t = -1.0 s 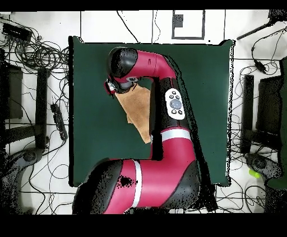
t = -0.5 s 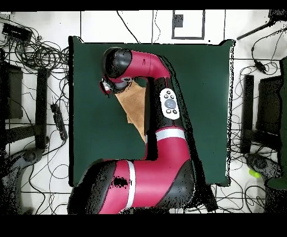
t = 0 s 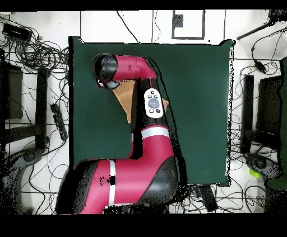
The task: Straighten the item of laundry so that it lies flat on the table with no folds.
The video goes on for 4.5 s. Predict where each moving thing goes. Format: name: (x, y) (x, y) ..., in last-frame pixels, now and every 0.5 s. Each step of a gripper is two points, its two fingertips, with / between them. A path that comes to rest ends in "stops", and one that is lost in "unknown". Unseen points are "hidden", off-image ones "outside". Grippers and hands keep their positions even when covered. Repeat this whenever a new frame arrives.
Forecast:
gripper: (105, 83)/(113, 80) (105, 79)/(113, 76) (106, 82)/(114, 79) (107, 91)/(114, 88) (106, 100)/(114, 96) (109, 103)/(117, 100) (115, 97)/(115, 97) (116, 97)/(116, 97) (117, 98)/(117, 98) (124, 98)/(124, 98)

